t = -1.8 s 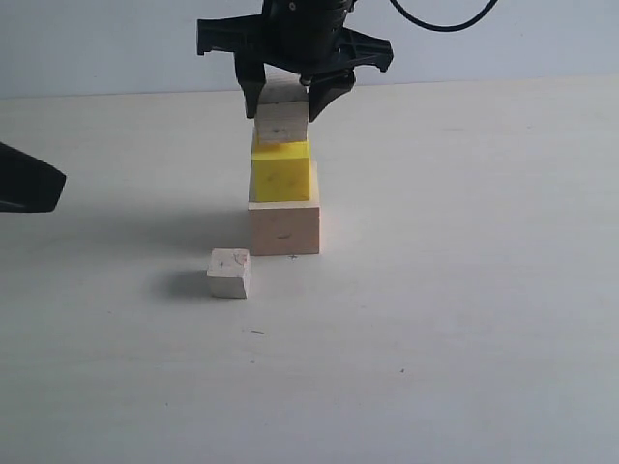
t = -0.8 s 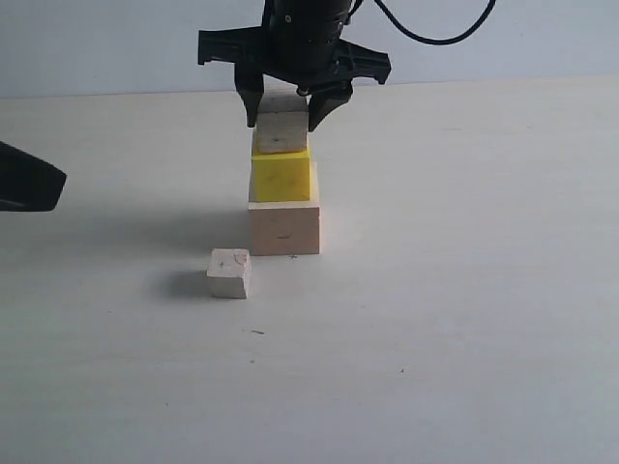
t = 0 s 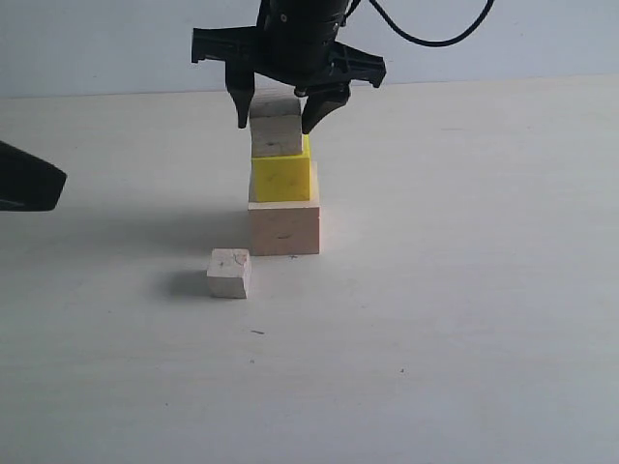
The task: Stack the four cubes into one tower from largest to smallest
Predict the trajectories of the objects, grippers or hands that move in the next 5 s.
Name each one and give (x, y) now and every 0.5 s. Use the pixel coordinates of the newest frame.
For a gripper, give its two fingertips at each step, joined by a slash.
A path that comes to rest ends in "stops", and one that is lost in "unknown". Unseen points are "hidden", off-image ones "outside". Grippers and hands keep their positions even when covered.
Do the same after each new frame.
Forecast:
robot's left gripper: (60, 192)/(60, 192) (63, 210)/(64, 211) (63, 210)/(64, 211) (61, 214)/(61, 215) (65, 146)/(66, 147) (132, 233)/(167, 241) (158, 258)/(206, 262) (187, 263)/(243, 269) (196, 257)/(252, 262) (198, 260)/(253, 264) (211, 249)/(266, 254)
robot's right gripper: (240, 123)/(302, 130) (240, 122)/(302, 130) (236, 89)/(302, 98) outside (459, 142)/(459, 142) (515, 248)/(515, 248) (514, 244)/(514, 244) (511, 245)/(512, 245) (508, 247)/(508, 247) stops

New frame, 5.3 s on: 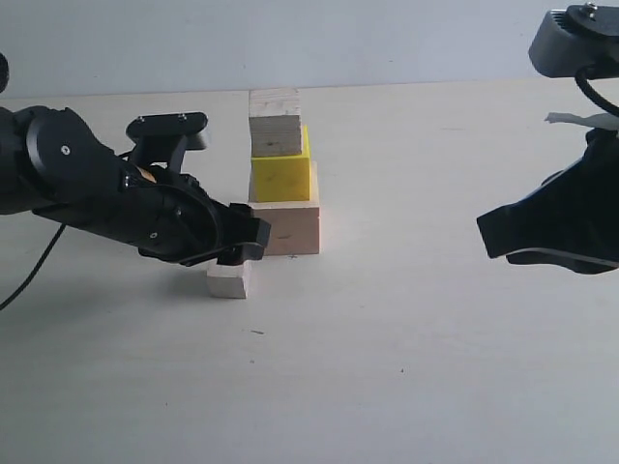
small wooden cube: (229, 274) (229, 274) (229, 274) (224, 272) (215, 270) (117, 130) (147, 30) (197, 27) (242, 32) (263, 57) (267, 66)
robot's left gripper: (210, 246)/(264, 251) (210, 260)/(264, 266) (210, 264)/(263, 272) (216, 269)/(255, 274) (199, 259)/(239, 267) (95, 119)/(138, 125) (132, 7)/(162, 27) outside/(220, 19) (209, 24)/(244, 29) (222, 51)/(271, 46) (246, 55)/(299, 51)
robot's right gripper: (505, 249)/(505, 249) (497, 255)/(497, 255) (496, 255)/(497, 255) (496, 255)/(497, 255) (496, 255)/(497, 255) (496, 255)/(497, 255) (497, 256)/(497, 256) (497, 272)/(498, 272) (494, 271)/(494, 270) (487, 266)/(487, 265) (476, 262)/(477, 262)

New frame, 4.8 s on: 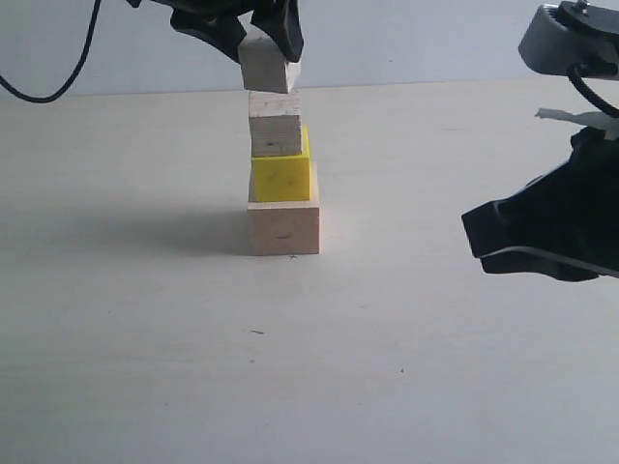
small wooden cube: (270, 62) (262, 73) (266, 78) (270, 82) stops
robot's left gripper: (245, 54)/(297, 52) (239, 70)/(290, 65) (250, 60)/(302, 55) (246, 63)/(298, 57) (251, 81)/(302, 74) (251, 81)/(301, 74) (250, 82)/(301, 73) (244, 84)/(295, 75) (241, 85)/(298, 77) (226, 85)/(310, 75) outside
robot's right gripper: (482, 260)/(482, 259) (473, 264)/(474, 264) (470, 260)/(470, 260) (469, 259)/(470, 259) (469, 259)/(469, 259) (469, 259)/(469, 259) (469, 259)/(469, 259) (469, 259)/(469, 259) (470, 263)/(471, 263) (470, 264)/(471, 264) (466, 254)/(466, 254)

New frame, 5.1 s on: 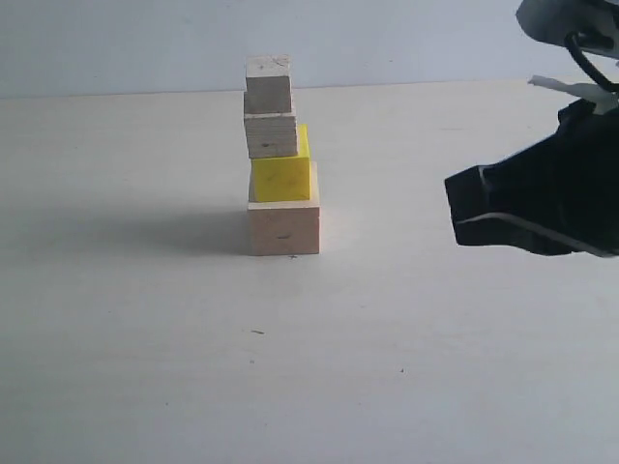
robot's left gripper: outside (93, 126)/(94, 126) (100, 122)/(101, 123) (172, 52)/(172, 52) (32, 39)/(33, 39) (125, 80)/(125, 80) (165, 75)/(165, 75) (209, 110)/(209, 109) (222, 102)/(223, 102) (232, 112)/(232, 112) (252, 114)/(252, 113)
robot's right gripper: (457, 235)/(457, 235) (431, 176)/(432, 176) (444, 19)/(445, 19) (584, 13)/(585, 12) (587, 53)/(587, 53) (445, 151)/(446, 151) (434, 77)/(435, 77) (383, 101)/(384, 101) (350, 100)/(351, 101) (334, 116)/(334, 117) (332, 115)/(332, 116)

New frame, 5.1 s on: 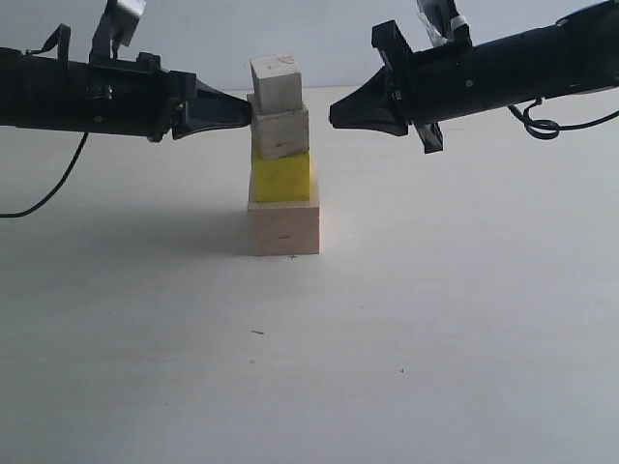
robot's left gripper: (252, 113)/(252, 113) (248, 113)/(248, 113) (247, 113)/(248, 113) (247, 113)/(247, 113) (247, 113)/(247, 113) (180, 77)/(180, 77) (38, 35)/(38, 35) outside outside outside outside
robot's right gripper: (331, 116)/(331, 116) (311, 125)/(311, 125) (305, 134)/(305, 134) (303, 134)/(303, 134) (302, 134)/(302, 134) (358, 81)/(358, 81) outside outside outside outside outside

